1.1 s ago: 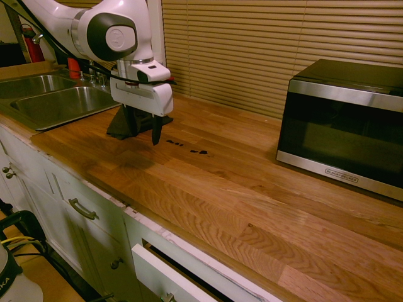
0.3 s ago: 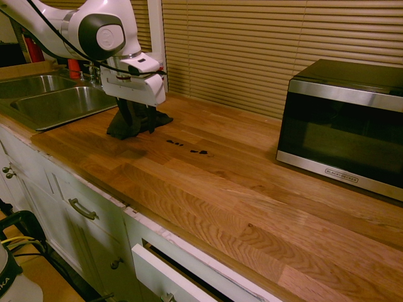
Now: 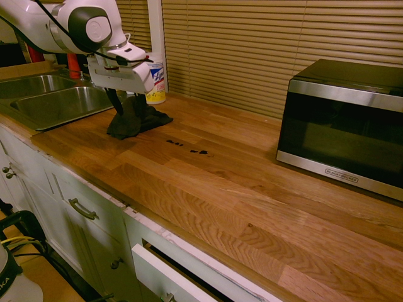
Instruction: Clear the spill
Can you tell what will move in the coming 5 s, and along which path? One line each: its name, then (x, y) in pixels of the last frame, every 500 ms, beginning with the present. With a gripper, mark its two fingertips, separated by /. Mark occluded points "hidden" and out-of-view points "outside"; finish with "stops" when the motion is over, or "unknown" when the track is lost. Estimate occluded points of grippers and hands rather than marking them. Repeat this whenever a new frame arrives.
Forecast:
dark cloth: (137, 119) (137, 119) (137, 119) (137, 119) (137, 119) (139, 119) (148, 120) (156, 124) (168, 129) (185, 135) (204, 143)
robot gripper: (121, 115)/(142, 119) (113, 110)/(134, 111) (113, 108)/(134, 108) (121, 114)/(139, 113) (126, 114)/(137, 113) (134, 114)/(138, 114) (148, 115)/(151, 116) (156, 118)/(160, 119) (169, 122)/(172, 123) (187, 129)/(191, 130) (206, 137)/(210, 138)

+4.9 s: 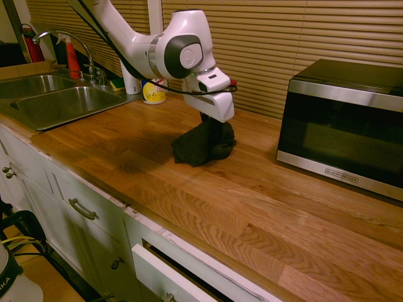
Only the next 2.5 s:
dark cloth: (204, 143) (203, 141) (174, 130) (149, 122) (140, 119) (137, 117)
robot gripper: (208, 138)/(212, 139) (197, 131)/(200, 133) (166, 118)/(169, 119) (140, 111)/(144, 112) (132, 108)/(136, 109) (129, 107)/(133, 108)

